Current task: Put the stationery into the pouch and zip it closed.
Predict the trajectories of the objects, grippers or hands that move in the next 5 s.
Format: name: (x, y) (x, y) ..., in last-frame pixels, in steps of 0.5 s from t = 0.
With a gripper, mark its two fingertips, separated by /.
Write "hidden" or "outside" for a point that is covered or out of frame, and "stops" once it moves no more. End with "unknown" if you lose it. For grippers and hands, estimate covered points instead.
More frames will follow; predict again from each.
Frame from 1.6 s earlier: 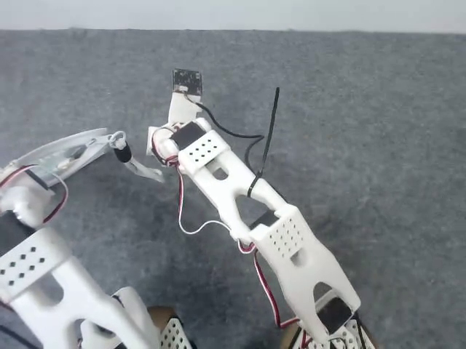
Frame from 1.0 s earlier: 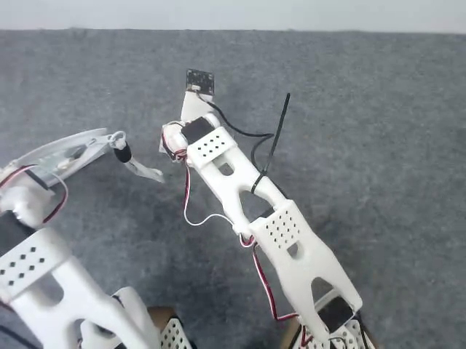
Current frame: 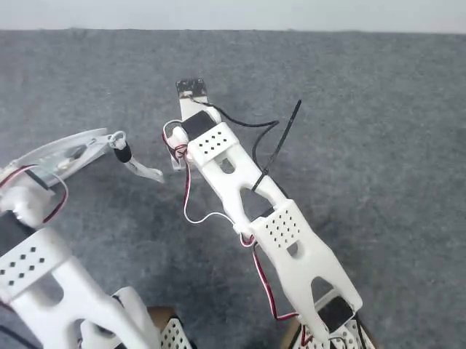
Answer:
translucent zipper pouch: (64, 158) (64, 158) (64, 158) (64, 158) (64, 158) (64, 158) (68, 157) (100, 157) (149, 158) (159, 158) (159, 158)
lavender highlighter: hidden hidden hidden hidden (205, 172) (206, 174) (206, 173) (215, 160) (230, 139) (230, 135) (222, 130)
left gripper: (33, 173)/(38, 177) (33, 173)/(38, 177) (33, 173)/(38, 177) (33, 173)/(38, 177) (33, 173)/(38, 177) (33, 173)/(38, 177) (35, 171)/(40, 176) (64, 164)/(69, 167) (109, 153)/(115, 155) (119, 151)/(124, 153) (119, 151)/(125, 153)
right gripper: (195, 163)/(218, 158) (195, 163)/(218, 157) (194, 164)/(217, 157) (195, 167)/(217, 158) (198, 172)/(215, 163) (199, 175)/(212, 167) (199, 175)/(212, 168) (208, 160)/(222, 154) (223, 136)/(238, 132) (219, 139)/(239, 134) (208, 133)/(230, 125)

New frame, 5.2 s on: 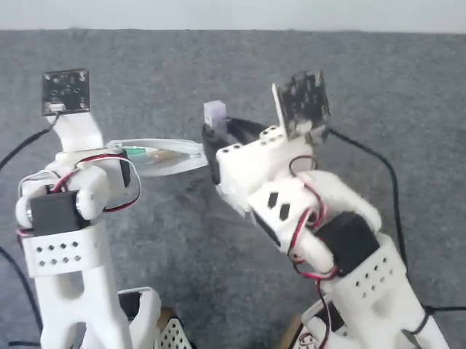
translucent zipper pouch: (159, 158) (159, 158) (158, 155) (158, 153) (159, 148) (160, 146) (159, 152) stops
lavender highlighter: (218, 125) (187, 126) (177, 127) (167, 129) (162, 132) (167, 141) (167, 147) (167, 151) stops
right gripper: (203, 127)/(226, 118) (175, 127)/(197, 119) (165, 128)/(187, 119) (156, 129)/(177, 119) (151, 132)/(169, 120) (147, 139)/(165, 116) (160, 146)/(175, 129) (177, 160)/(191, 147) (199, 182)/(213, 167) (206, 177)/(230, 156) (206, 167)/(231, 147)

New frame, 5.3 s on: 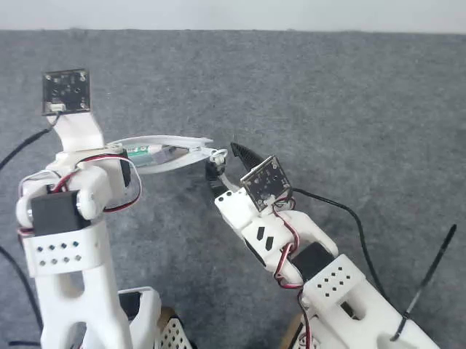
translucent zipper pouch: (159, 155) (159, 155) (159, 155) (163, 153) (168, 151) (182, 151) (229, 162) (246, 172) (261, 160) stops
left gripper: (119, 151)/(125, 151) (119, 151)/(125, 151) (119, 151)/(125, 151) (120, 144)/(137, 143) (120, 138)/(150, 135) (135, 133)/(175, 132) (196, 138)/(236, 148) (188, 144)/(225, 159) (174, 155)/(209, 179) (189, 177)/(223, 204) (219, 174)/(247, 203)
right gripper: (206, 161)/(231, 142) (206, 161)/(231, 143) (208, 162)/(221, 152) (207, 186)/(219, 174) (206, 210)/(218, 196) (205, 231)/(215, 215) (203, 235)/(214, 220) (220, 216)/(234, 204) (244, 188)/(262, 179) (250, 182)/(266, 173) (250, 182)/(266, 173)

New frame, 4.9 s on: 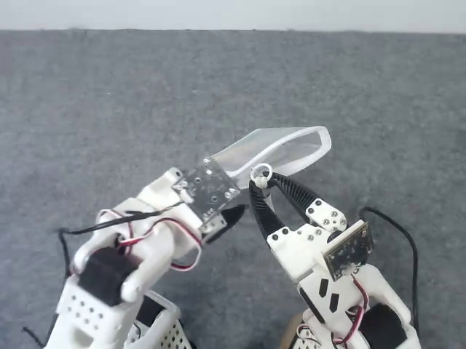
translucent zipper pouch: (264, 158) (264, 158) (264, 149) (265, 139) (262, 136) stops
left gripper: (216, 177)/(246, 205) (229, 162)/(251, 193) (234, 159)/(248, 181) (236, 159)/(243, 168) (233, 160)/(238, 166) stops
right gripper: (250, 182)/(266, 173) (250, 182)/(266, 173) (261, 173)/(275, 165) (273, 163)/(287, 155) (302, 146)/(309, 143) (283, 168)/(302, 157) (268, 174)/(286, 163) (257, 173)/(270, 165) (261, 167)/(269, 164) (276, 155)/(282, 153) (284, 148)/(290, 145)

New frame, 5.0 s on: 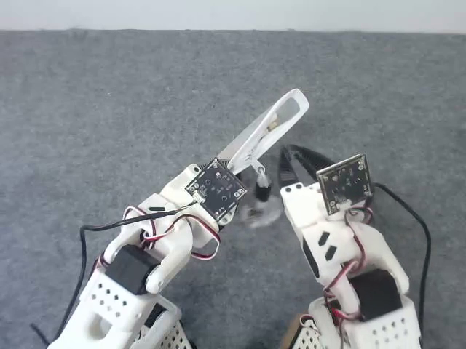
right gripper: (284, 148)/(290, 145) (264, 174)/(287, 160) (253, 177)/(273, 163) (267, 163)/(282, 152) (280, 149)/(291, 142) (289, 139)/(297, 133) (297, 126)/(305, 121) (301, 118)/(309, 113) (319, 110)/(328, 106) (328, 104)/(336, 101) (343, 100)/(351, 98)

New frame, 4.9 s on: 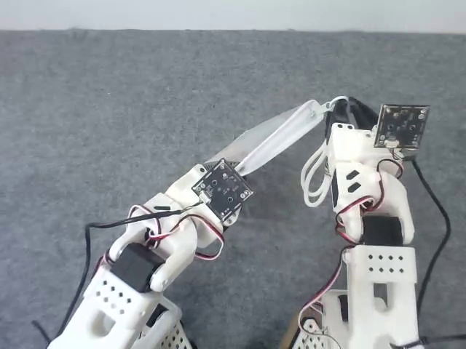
translucent zipper pouch: (267, 141) (269, 142) (265, 143) (261, 140) (260, 140) (197, 124) (169, 127) (194, 143) (204, 147) (219, 168) (244, 204)
left gripper: (240, 162)/(244, 168) (241, 163)/(245, 169) (239, 163)/(243, 169) (235, 162)/(240, 168) (233, 162)/(238, 168) (183, 143)/(191, 149) (161, 139)/(171, 144) (184, 147)/(204, 156) (189, 149)/(225, 163) (185, 157)/(233, 172) (179, 154)/(233, 168)
right gripper: (341, 100)/(349, 97) (348, 101)/(358, 100) (348, 114)/(382, 115) (339, 128)/(371, 127) (322, 134)/(352, 133) (329, 125)/(358, 123) (334, 119)/(363, 118) stops

